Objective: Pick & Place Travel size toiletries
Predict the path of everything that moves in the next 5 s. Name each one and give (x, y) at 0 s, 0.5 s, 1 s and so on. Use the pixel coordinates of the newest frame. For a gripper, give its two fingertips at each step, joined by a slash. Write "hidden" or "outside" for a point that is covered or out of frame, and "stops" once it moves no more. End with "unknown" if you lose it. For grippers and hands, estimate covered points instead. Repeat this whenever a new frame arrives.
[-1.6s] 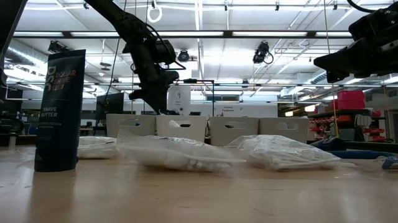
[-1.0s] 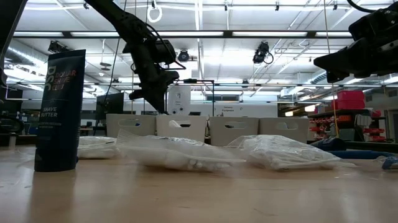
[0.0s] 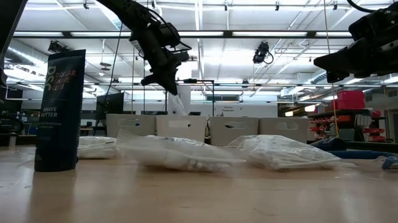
robot's left gripper: (176, 95)/(176, 95) (187, 88)/(187, 88) (178, 94)/(183, 91) (180, 94)/(186, 89) (186, 91)/(191, 86) (172, 95)/(176, 92) (155, 110)/(157, 107) (146, 118)/(147, 116) (145, 126)/(147, 124) (146, 133)/(150, 131) (163, 127)/(167, 126)

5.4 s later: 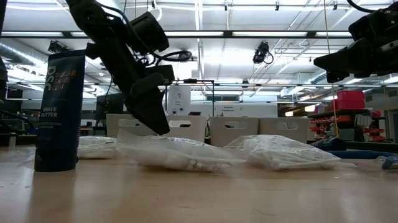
robot's left gripper: (163, 135)/(168, 133) (159, 140)/(164, 140) (160, 145)/(164, 147) (161, 149)/(164, 150) (162, 149)/(164, 150) (166, 145)/(167, 145) (175, 136)/(176, 136) (196, 103)/(196, 103) (199, 100)/(199, 100) (189, 110)/(189, 110) (183, 115)/(182, 115)

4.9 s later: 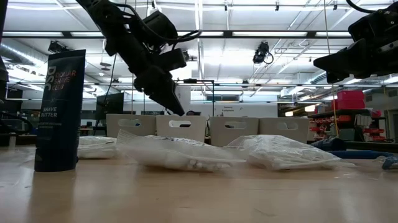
clear plastic bag: hidden hidden hidden hidden hidden hidden hidden hidden (186, 119) (212, 84) (231, 55)
robot's left gripper: (183, 115)/(183, 115) (184, 113)/(180, 113) (174, 134)/(164, 135) (170, 141)/(159, 142) (163, 149)/(151, 151) (159, 150)/(152, 151) (157, 150)/(154, 151) (161, 148)/(159, 148) (187, 122)/(185, 122) (217, 84)/(216, 84) (235, 59)/(235, 58)

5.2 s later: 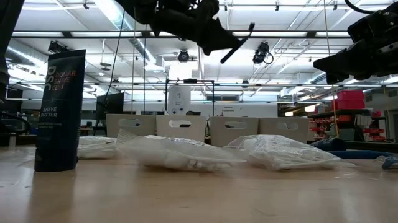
clear plastic bag: (238, 44) (243, 15) (243, 7) (243, 6) (243, 5) (243, 2) stops
robot's left gripper: (241, 45)/(242, 43) (245, 14)/(246, 12) (246, 7)/(246, 5) (246, 6)/(246, 4) (246, 6)/(246, 4) outside outside outside stops
robot's right gripper: (315, 66)/(314, 66) (315, 65)/(314, 66) (311, 40)/(310, 41) (306, 37)/(305, 38) (295, 24)/(295, 25) (275, 24)/(275, 24) (267, 14)/(268, 22) (249, 8)/(253, 21) (236, 3)/(238, 17) (234, 6)/(236, 16) (234, 8)/(235, 14)

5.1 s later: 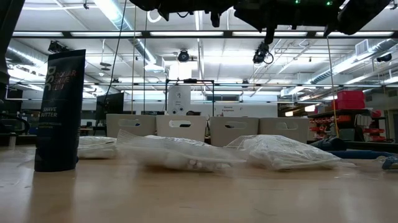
clear plastic bag: (242, 0) (242, 0) (243, 0) (245, 12) (245, 42) (253, 64) (264, 87) (270, 101) (273, 117) (281, 127) hidden
robot's left gripper: outside outside (238, 6)/outside (233, 10)/(233, 0) (233, 10)/(233, 3) (227, 33)/(227, 31) (225, 37)/(225, 36) (225, 37)/(225, 37) stops
robot's right gripper: (235, 8)/(235, 14) (235, 8)/(235, 11) (235, 7)/(236, 10) (235, 31)/(236, 33) (240, 57)/(241, 59) (251, 81)/(253, 82) (270, 103)/(272, 104) (277, 113)/(279, 114) (278, 126)/(280, 126) (274, 124)/(280, 124) (267, 105)/(271, 107)

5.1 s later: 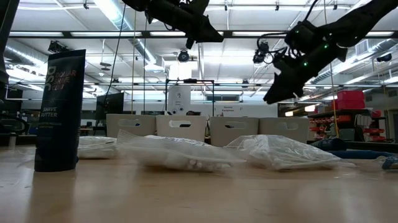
robot's right gripper: (265, 99)/(268, 102) (267, 94)/(265, 97) (282, 94)/(272, 98) (287, 104)/(276, 107) (293, 128)/(280, 128) (289, 147)/(274, 143) (289, 150)/(276, 144) (287, 154)/(274, 149) (285, 154)/(277, 150) stops

